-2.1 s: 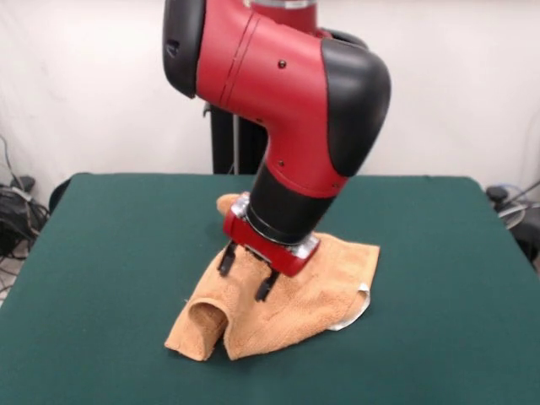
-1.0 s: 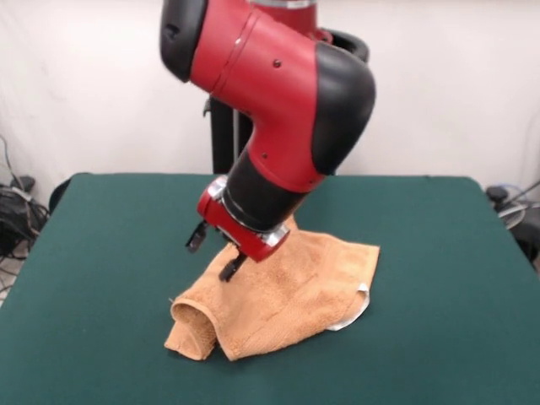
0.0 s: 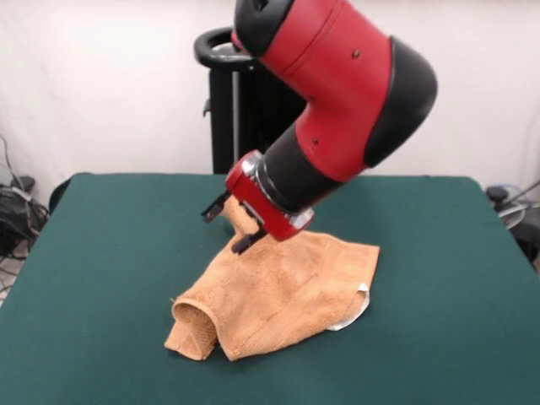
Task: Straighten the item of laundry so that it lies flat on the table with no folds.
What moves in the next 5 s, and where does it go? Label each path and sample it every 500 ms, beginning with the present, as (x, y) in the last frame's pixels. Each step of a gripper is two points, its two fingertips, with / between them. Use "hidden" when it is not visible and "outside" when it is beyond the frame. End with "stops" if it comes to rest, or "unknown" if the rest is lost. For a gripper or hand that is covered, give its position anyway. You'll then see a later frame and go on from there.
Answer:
gripper: (231, 250)/(210, 229) (227, 262)/(209, 240) (243, 280)/(224, 257) (250, 300)/(229, 277) (254, 330)/(228, 306) (238, 321)/(212, 295) (238, 288)/(215, 261) (241, 318)/(217, 292) (240, 334)/(214, 309) (258, 330)/(232, 305) (262, 331)/(236, 306)

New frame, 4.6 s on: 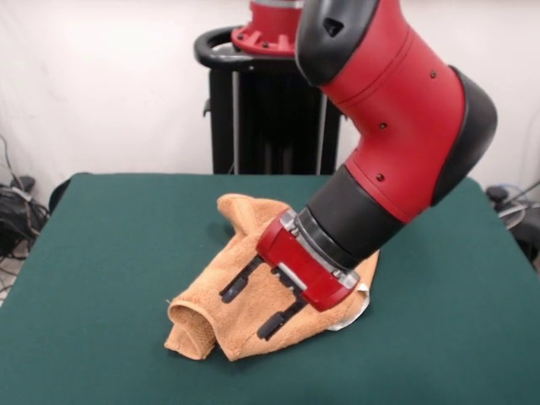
gripper: (260, 330)/(234, 305) (262, 331)/(236, 306) (280, 337)/(255, 314) (288, 343)/(264, 321) (289, 346)/(264, 325) (289, 347)/(265, 326) (281, 340)/(258, 318) (278, 338)/(255, 317) (274, 335)/(253, 315) (279, 345)/(256, 325) (282, 360)/(258, 340)

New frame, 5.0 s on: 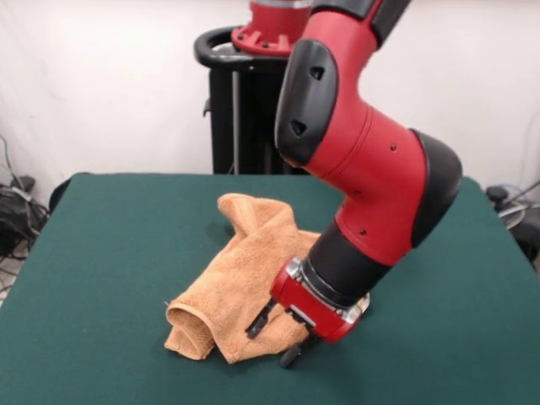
gripper: (282, 360)/(258, 340) (286, 340)/(264, 320) (286, 329)/(266, 309) (274, 336)/(253, 315) (274, 336)/(253, 315) (274, 336)/(253, 315) (275, 336)/(253, 315) (277, 337)/(255, 315) (281, 334)/(260, 313) (280, 324)/(280, 324) (281, 325)/(281, 325)

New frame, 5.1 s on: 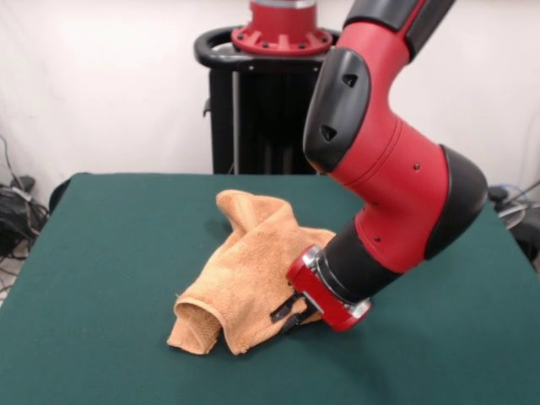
orange towel: (272, 278) (272, 278) (272, 279) (272, 279) (272, 279) (272, 279) (272, 279) (273, 280) (277, 282) (283, 292) (289, 301)
gripper: (281, 325)/(281, 325) (280, 325)/(280, 325) (281, 329)/(281, 329) (279, 334)/(279, 334) (279, 334)/(279, 334) (279, 334)/(279, 334) (280, 335)/(280, 335) (282, 335)/(282, 335) (286, 335)/(286, 335) (312, 350)/(312, 350) (359, 366)/(359, 366)

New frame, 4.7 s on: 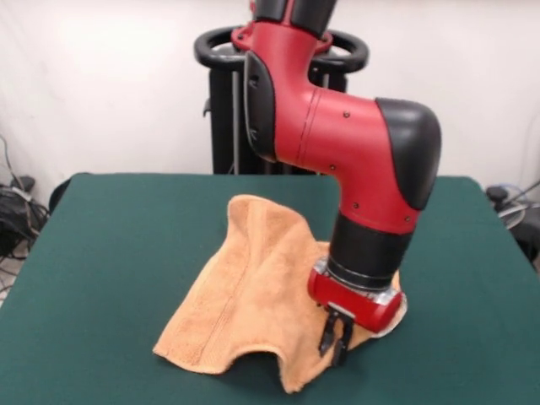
orange towel: (285, 297) (291, 305) (296, 311) (297, 312) (300, 316) (304, 317) (328, 318) (344, 317) (342, 316) (335, 316) (330, 317)
gripper: (339, 360)/(339, 360) (375, 373)/(375, 373) (376, 374)/(376, 374) (376, 374)/(376, 374) (383, 378)/(383, 378) (392, 375)/(392, 375) (441, 358)/(441, 358) (470, 329)/(470, 329) (453, 300)/(453, 300) (434, 292)/(434, 292) (423, 292)/(423, 292)

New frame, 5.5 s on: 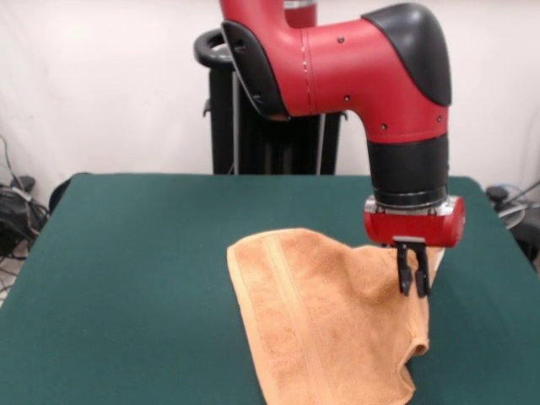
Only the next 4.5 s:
orange towel: (330, 317) (330, 317) (330, 317) (351, 319) (357, 320) stops
gripper: (422, 292)/(422, 292) (423, 292)/(423, 292) (423, 292)/(423, 292) (429, 292)/(416, 291) (424, 292)/(391, 288) (422, 289)/(390, 285) (370, 295)/(340, 289) (323, 293)/(295, 286) (291, 289)/(263, 282) (266, 267)/(240, 258)

